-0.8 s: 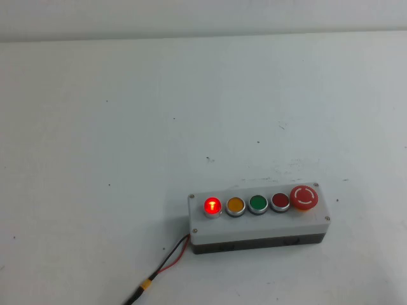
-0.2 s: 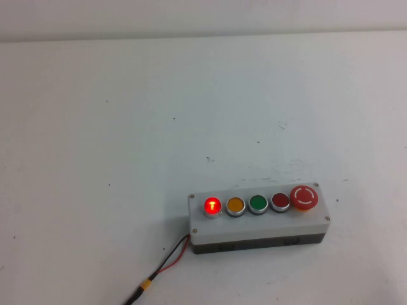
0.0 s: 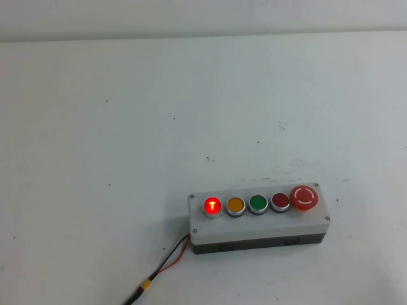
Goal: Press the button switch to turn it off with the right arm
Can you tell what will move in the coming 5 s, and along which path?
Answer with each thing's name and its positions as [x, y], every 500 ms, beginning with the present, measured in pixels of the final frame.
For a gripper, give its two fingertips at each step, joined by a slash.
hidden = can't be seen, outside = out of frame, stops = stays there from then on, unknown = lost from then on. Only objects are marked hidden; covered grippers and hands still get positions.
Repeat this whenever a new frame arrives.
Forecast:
robot's right gripper: outside outside outside outside outside outside [285, 204]/[285, 204] [211, 203]/[211, 203] [212, 211]/[212, 211] [211, 203]/[211, 203] [212, 202]/[212, 202]

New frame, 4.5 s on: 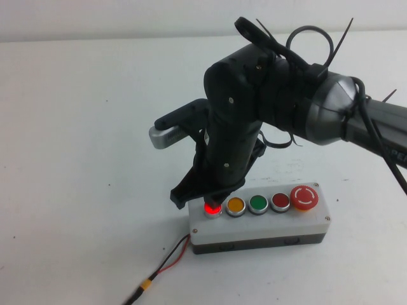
robot's right gripper: [211, 203]/[211, 203] [212, 202]/[212, 202] [214, 206]/[214, 206] [215, 184]/[215, 184] [320, 194]/[320, 194] outside outside outside outside outside outside

